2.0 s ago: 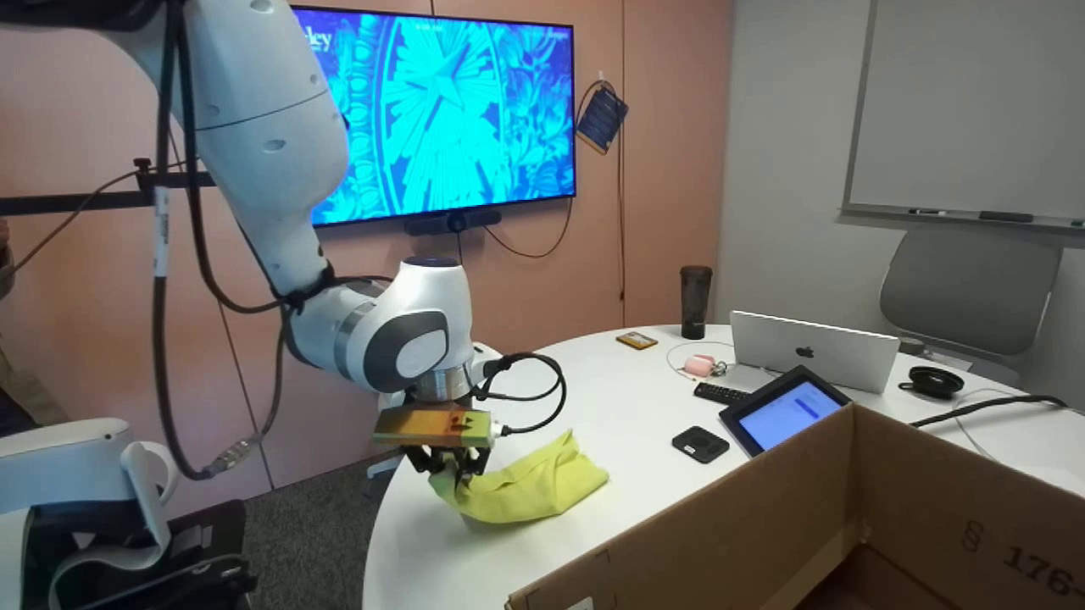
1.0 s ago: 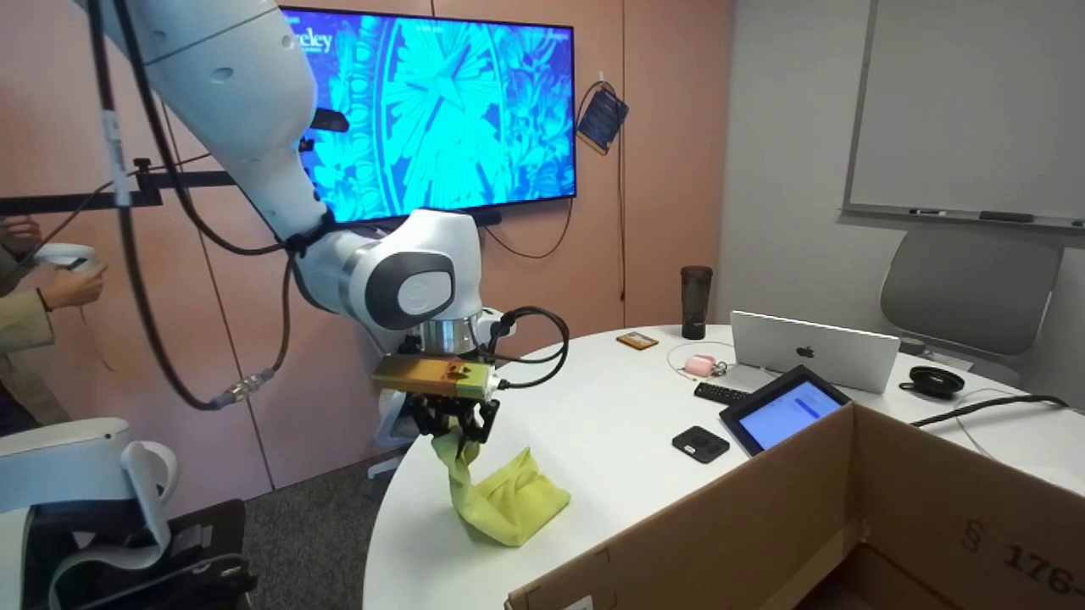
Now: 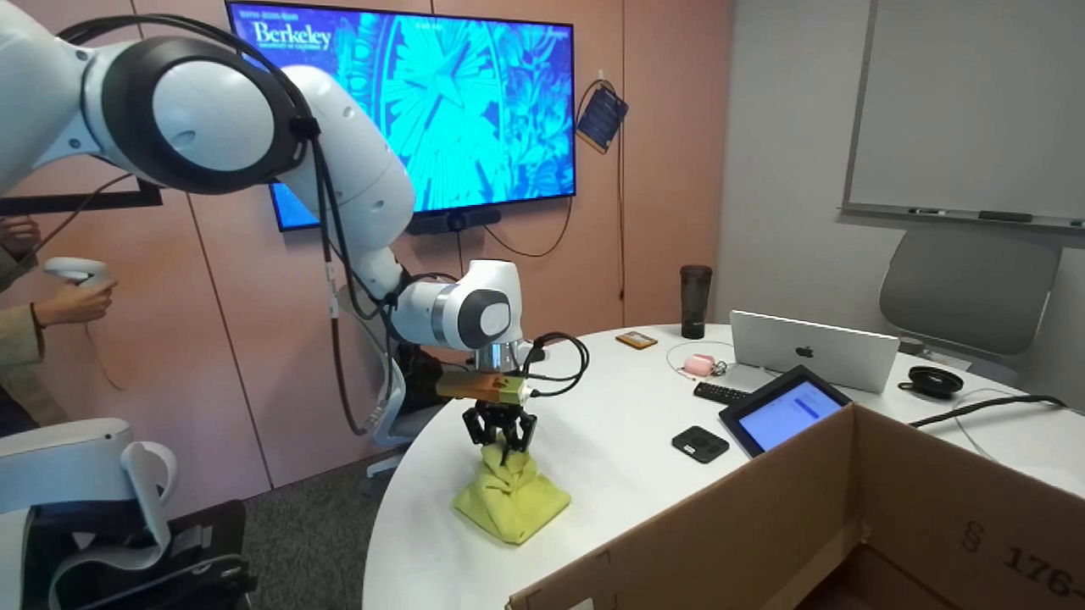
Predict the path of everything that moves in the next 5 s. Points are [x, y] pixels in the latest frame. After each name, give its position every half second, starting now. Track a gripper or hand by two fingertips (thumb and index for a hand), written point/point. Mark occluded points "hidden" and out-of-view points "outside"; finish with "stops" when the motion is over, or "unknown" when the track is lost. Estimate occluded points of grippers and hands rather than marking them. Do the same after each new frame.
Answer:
human hand on the left: [29, 222]/[39, 229] [25, 222]/[35, 229] [17, 220]/[29, 229] [22, 222]/[33, 229] [34, 233]/[45, 242] [53, 267]/[67, 276] [61, 310]/[76, 315] [70, 306]/[86, 312] [80, 302]/[97, 308] [84, 314]/[98, 322] [88, 327]/[100, 336]
human hand on the right: [90, 283]/[117, 283] [81, 287]/[120, 283] [17, 252]/[39, 254] [8, 256]/[23, 258] [10, 279]/[30, 281] [29, 303]/[67, 295] [46, 319]/[90, 311] [37, 326]/[78, 319] [27, 332]/[66, 327] outside outside
gripper: [504, 464]/[501, 464] [536, 461]/[520, 458] [568, 461]/[529, 447] [547, 456]/[513, 432] [505, 473]/[472, 447] [498, 480]/[466, 456] [521, 493]/[489, 467] [528, 514]/[497, 489] [527, 519]/[499, 498] [516, 520]/[507, 513] [517, 503]/[517, 503]

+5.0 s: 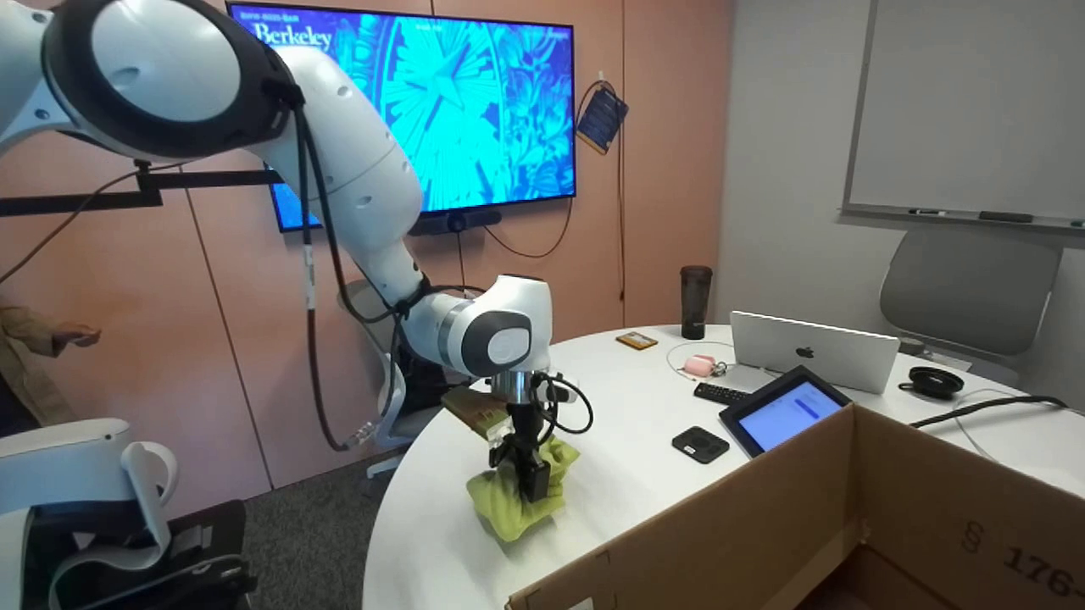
yellow-green cloth: [520, 488] [563, 430] [606, 371] [656, 361] [723, 449] [790, 537] [831, 590] hidden hidden hidden hidden
human hand on the left: [88, 327]/[100, 336] [88, 347]/[99, 358] [88, 368]/[98, 380] [89, 381]/[98, 395] [93, 381]/[101, 396] [96, 381]/[105, 396] [98, 381]/[106, 396] [96, 381]/[105, 395] [94, 382]/[102, 396] [88, 387]/[96, 400] [83, 391]/[90, 405]
gripper: [517, 503]/[517, 503] [545, 440]/[545, 440] [586, 374]/[586, 374] [641, 371]/[641, 371] [711, 443]/[711, 443] [775, 545]/[775, 545] outside outside outside outside outside/[884, 535]

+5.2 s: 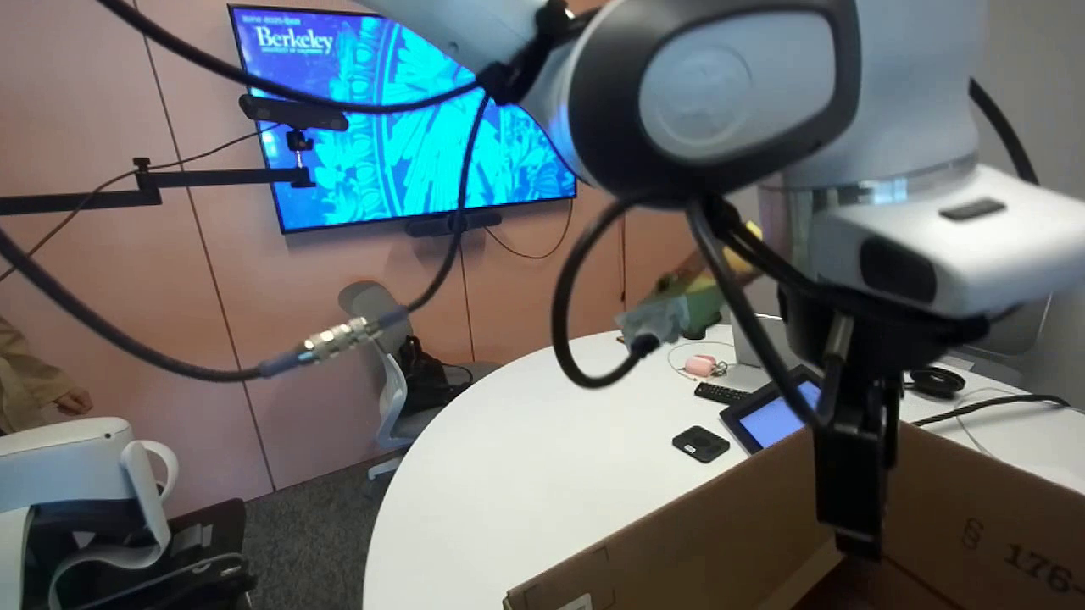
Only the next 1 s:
gripper: [867, 554]/[878, 457] [752, 367]/[750, 308] [582, 297]/[579, 263]

